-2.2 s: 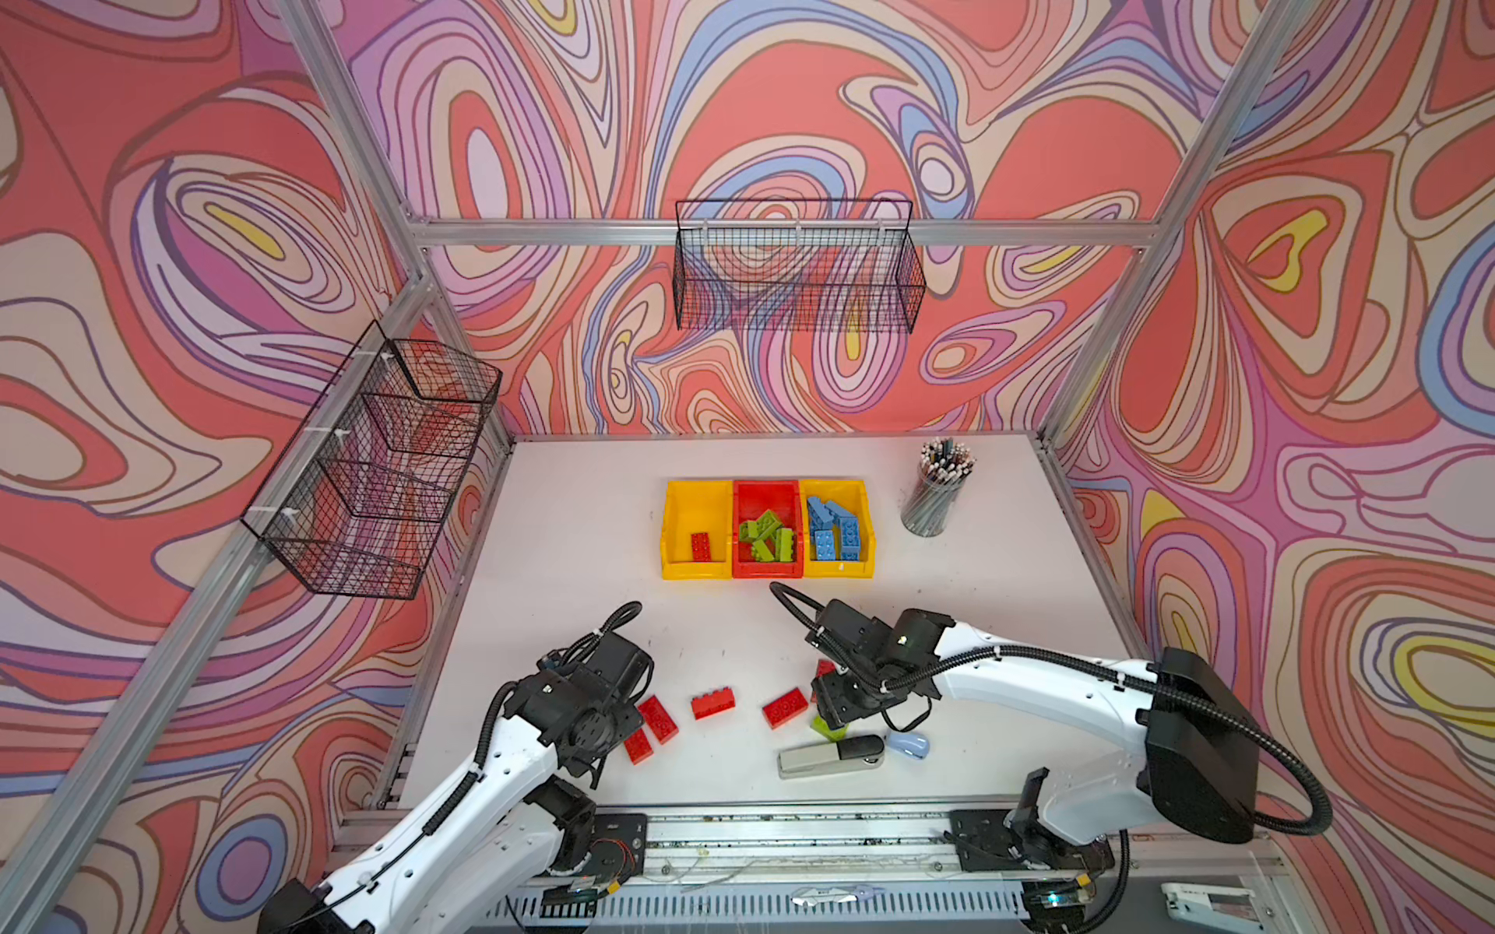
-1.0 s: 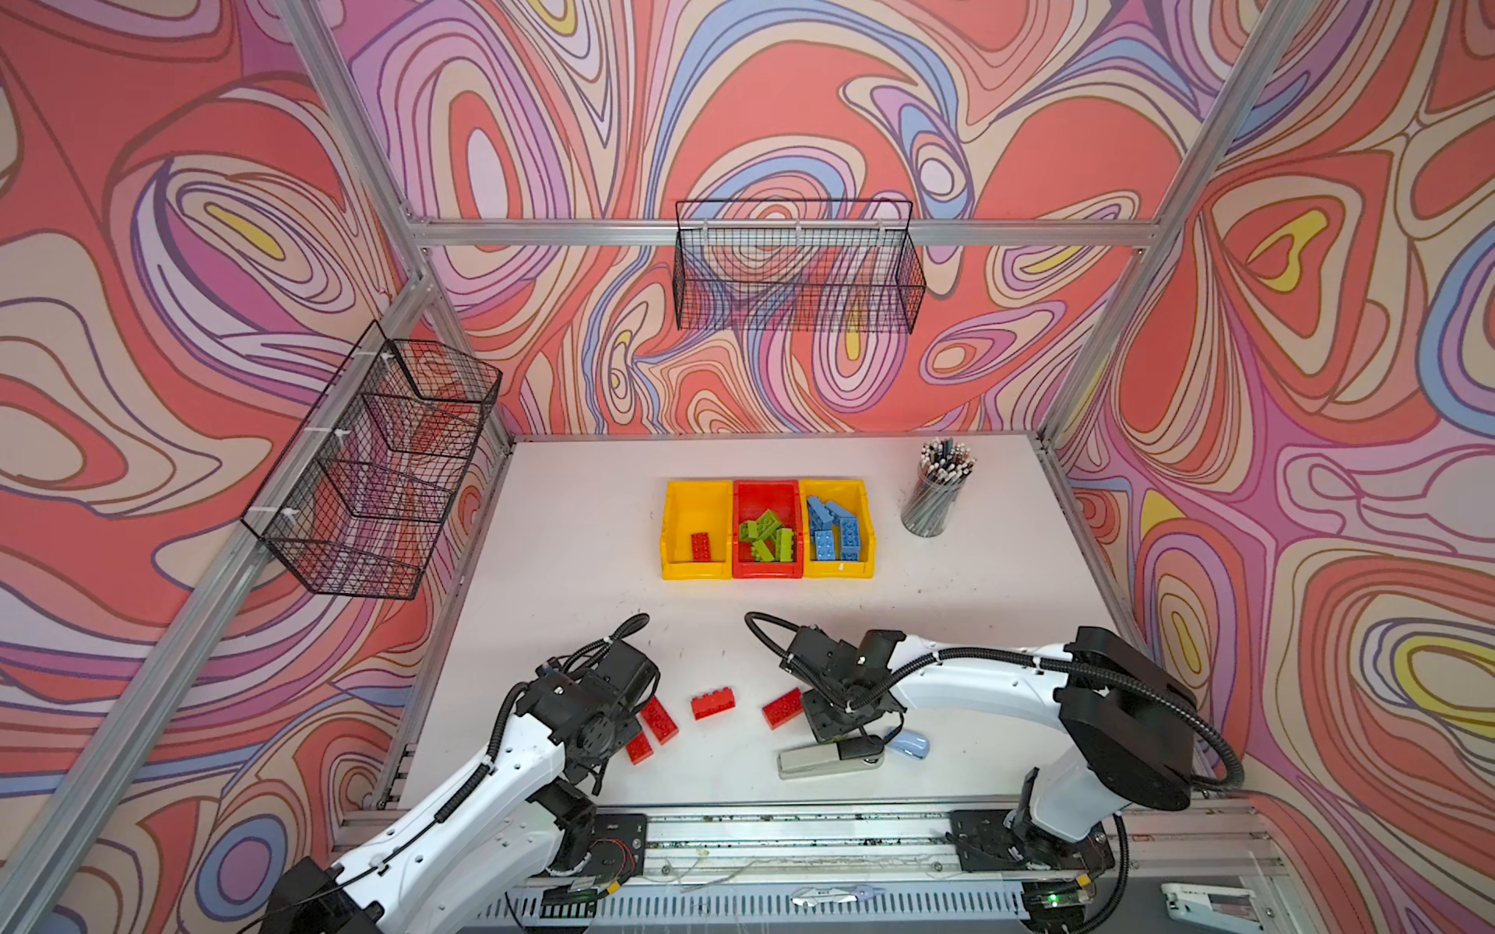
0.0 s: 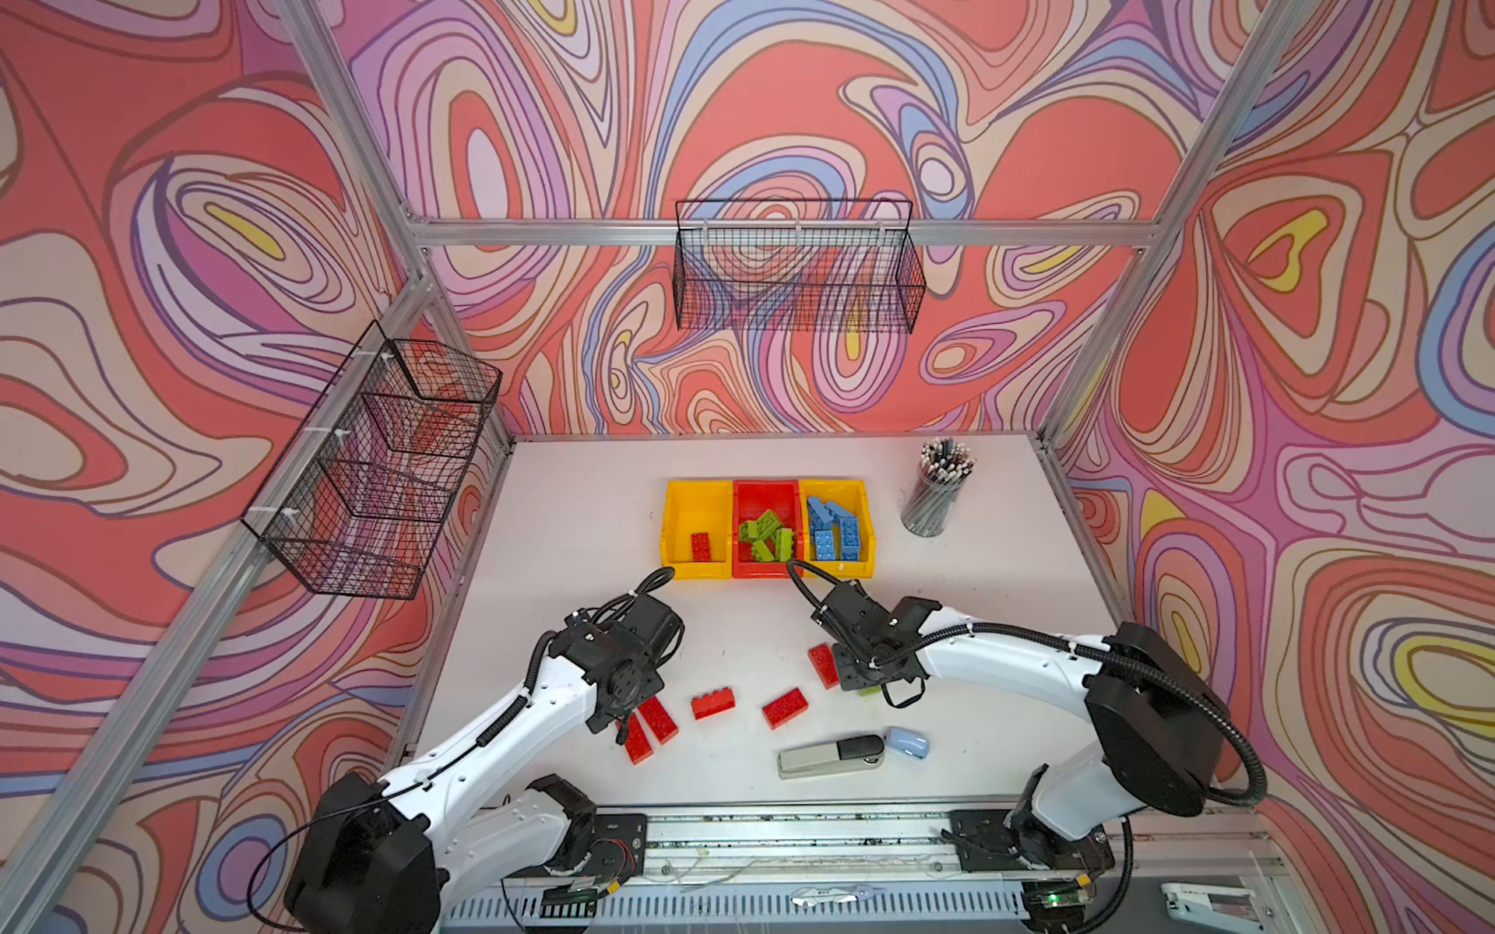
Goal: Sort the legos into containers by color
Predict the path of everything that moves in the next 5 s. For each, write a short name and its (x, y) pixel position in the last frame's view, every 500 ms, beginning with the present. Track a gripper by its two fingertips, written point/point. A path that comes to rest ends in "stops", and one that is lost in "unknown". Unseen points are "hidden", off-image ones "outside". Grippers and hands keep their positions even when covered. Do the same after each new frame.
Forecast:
green lego brick: (867, 686) hidden hidden (764, 537) (764, 537) (764, 537) (764, 537) hidden (764, 537) stops
red lego brick: (825, 663) (825, 663) (825, 663) (825, 663) (825, 663) (825, 663) hidden hidden hidden (713, 518) (713, 518)
robot's left gripper: (602, 707)/(638, 682) (600, 693)/(638, 669) (580, 673)/(622, 650) (580, 693)/(623, 670) (589, 713)/(630, 690) (592, 720)/(633, 695) (597, 717)/(639, 693) (622, 667)/(665, 650) (616, 642)/(660, 621) (557, 632)/(610, 605) (566, 632)/(621, 610)
robot's right gripper: (852, 668)/(868, 665) (790, 565)/(806, 561) (762, 526)/(780, 521) (768, 541)/(801, 535) (813, 652)/(846, 645) (813, 668)/(842, 662) (779, 616)/(794, 613) (709, 544)/(723, 540) (685, 526)/(719, 516) (733, 575)/(773, 563) (767, 712)/(816, 690)

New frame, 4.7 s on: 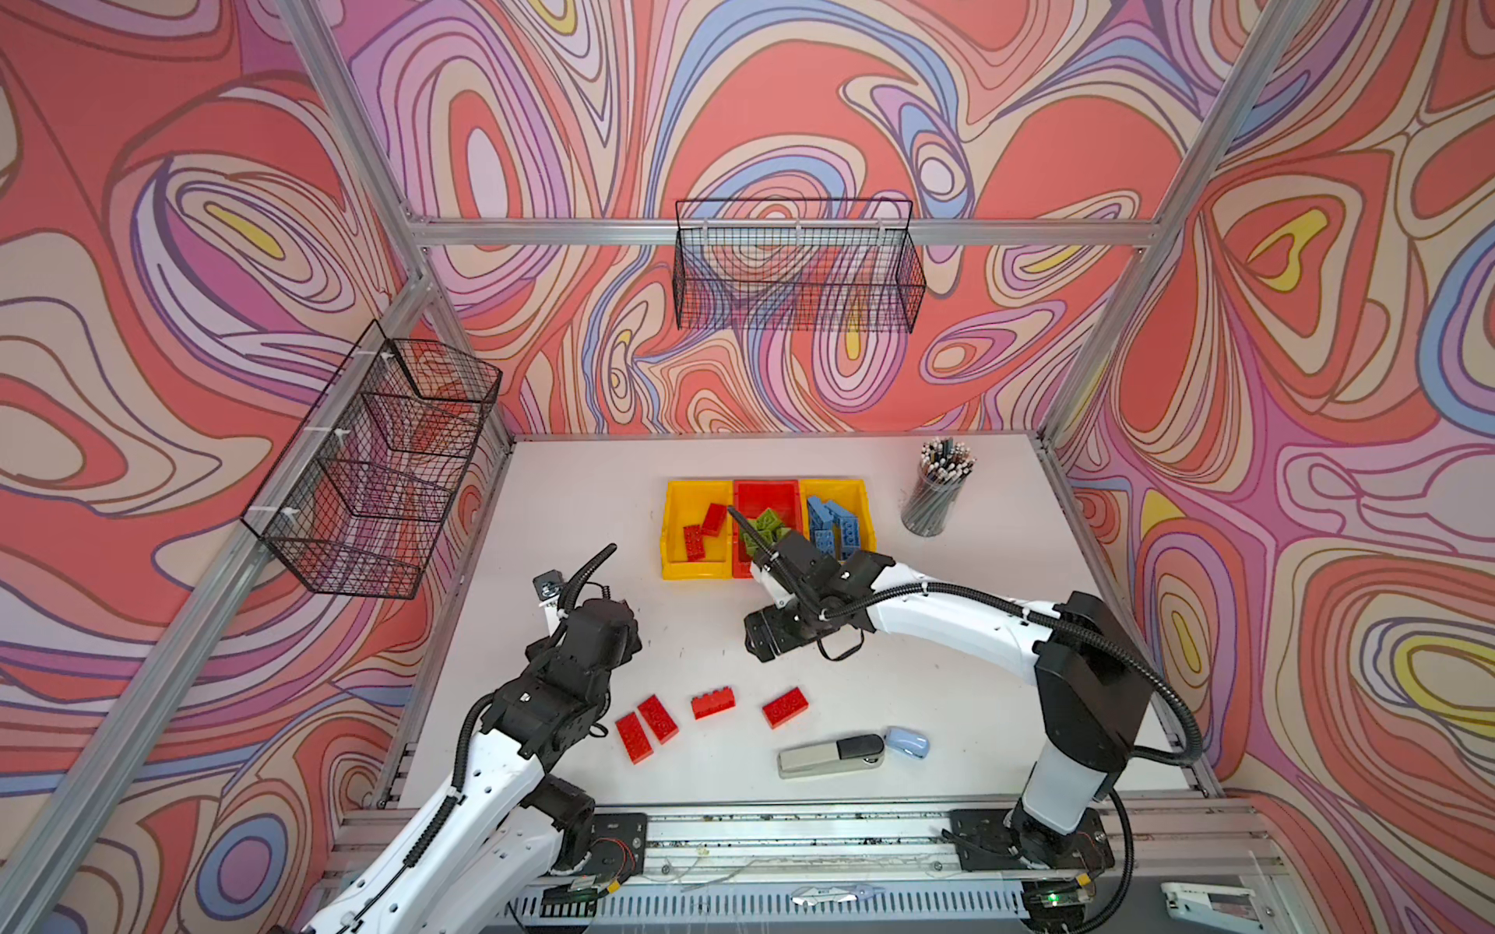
red lego brick: (785, 705) hidden hidden hidden hidden hidden (696, 552) (696, 553) (696, 553) (696, 553) hidden
robot's left gripper: (560, 636)/(615, 612) (570, 632)/(626, 611) (569, 648)/(624, 626) (570, 651)/(625, 629) (587, 646)/(641, 629) (595, 637)/(650, 625) (589, 631)/(644, 615) (562, 669)/(615, 643) (545, 691)/(596, 659) stops
robot's right gripper: (749, 649)/(793, 630) (765, 716)/(815, 694) (759, 719)/(806, 696) (764, 706)/(795, 690) (725, 582)/(756, 572) (692, 544)/(721, 533) (688, 545)/(732, 529) (702, 673)/(750, 648) (682, 709)/(737, 690) (688, 710)/(734, 694) (694, 656)/(729, 645)

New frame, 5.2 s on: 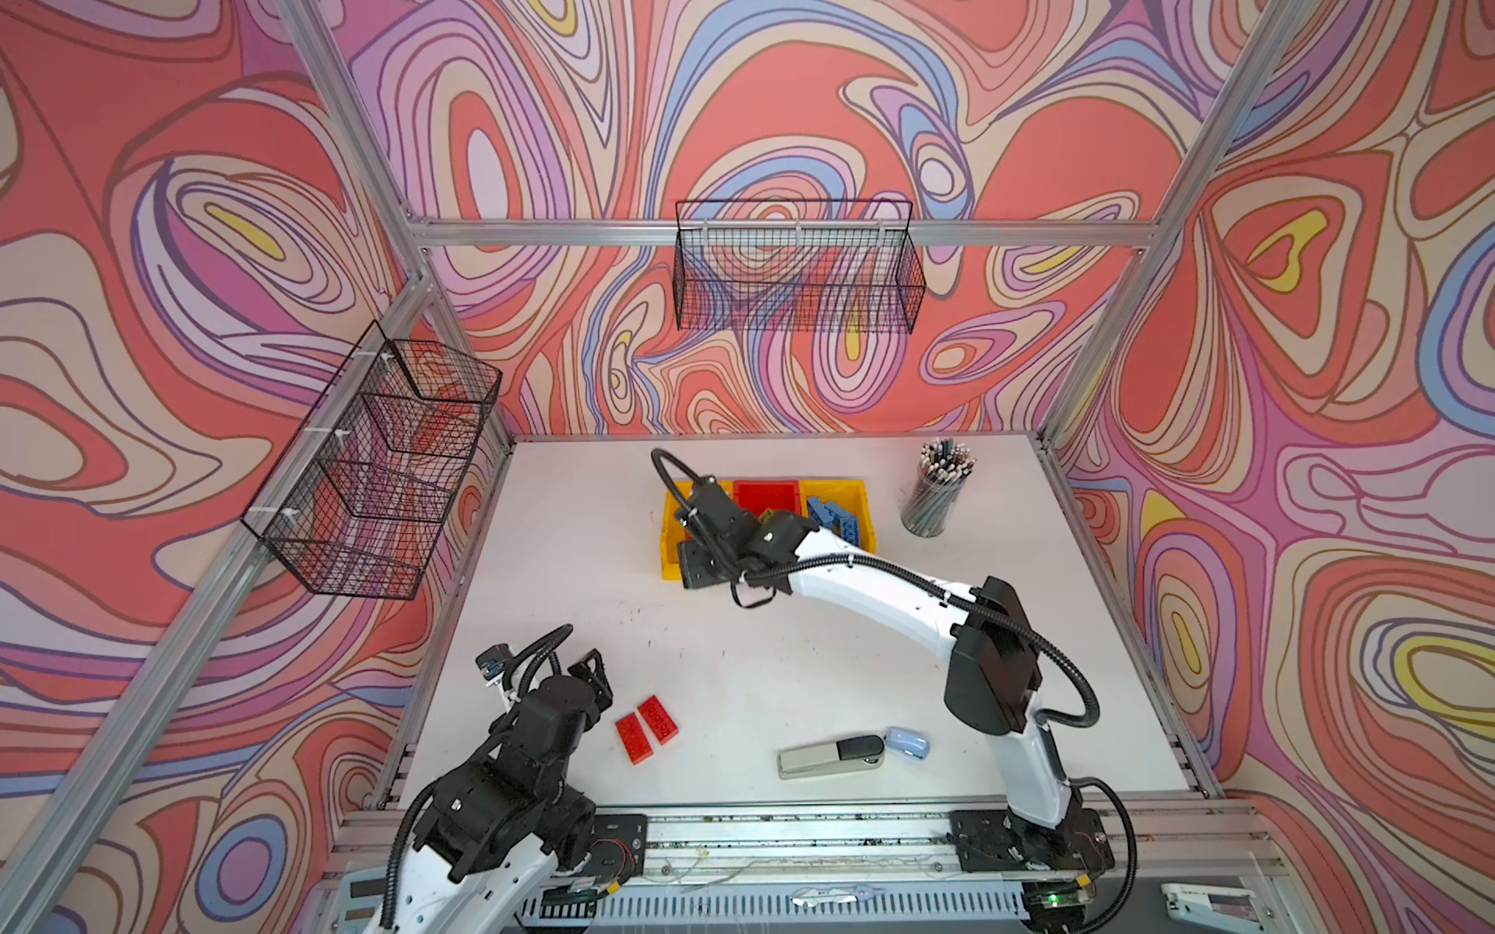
red lego brick: (659, 719) (659, 719) (659, 719) (659, 719) hidden hidden hidden hidden hidden (696, 542) (696, 542)
robot's left gripper: (537, 699)/(588, 663) (530, 676)/(585, 639) (521, 681)/(574, 641) (517, 715)/(563, 669) (515, 727)/(557, 677) (514, 731)/(555, 680) (512, 731)/(553, 680) (523, 712)/(567, 663) (527, 692)/(574, 644) (531, 703)/(572, 650) (523, 733)/(556, 673)
robot's right gripper: (683, 564)/(717, 557) (686, 536)/(718, 526) (689, 537)/(733, 525) (662, 716)/(699, 692) (648, 739)/(685, 717) (649, 732)/(680, 713) (674, 692)/(689, 685) (694, 542)/(708, 538) (691, 542)/(715, 535) (686, 563)/(724, 553) (641, 740)/(681, 715)

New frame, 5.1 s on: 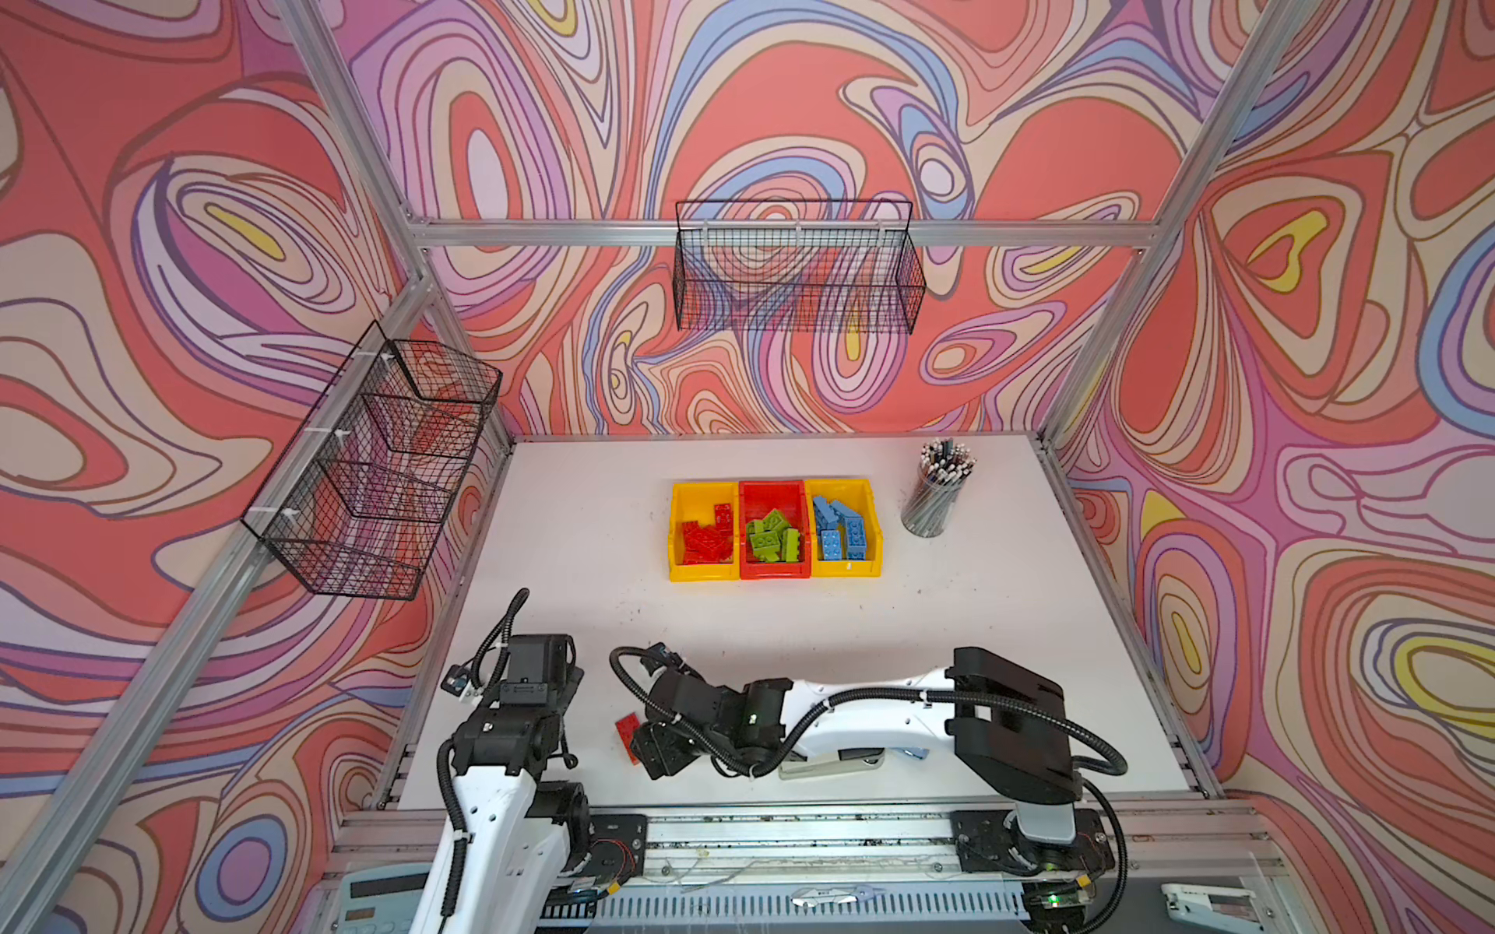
red lego brick: (633, 738) (633, 738) (633, 738) hidden hidden hidden hidden (705, 521) stops
robot's left gripper: (520, 734)/(552, 674) (516, 743)/(541, 680) (514, 746)/(538, 682) (515, 751)/(539, 687) (514, 739)/(545, 679) (553, 709)/(597, 666) (573, 659)/(622, 627) (560, 601)/(618, 583) (562, 590)/(619, 581) (538, 581)/(594, 569) (557, 577)/(609, 567)
robot's right gripper: (632, 747)/(673, 721) (620, 744)/(662, 718) (624, 742)/(662, 717) (636, 736)/(652, 724) (684, 615)/(700, 607) (705, 522)/(719, 517) (681, 515)/(717, 502) (715, 498)/(763, 482) (883, 544)/(937, 539) (943, 553)/(999, 559) (940, 543)/(992, 547)

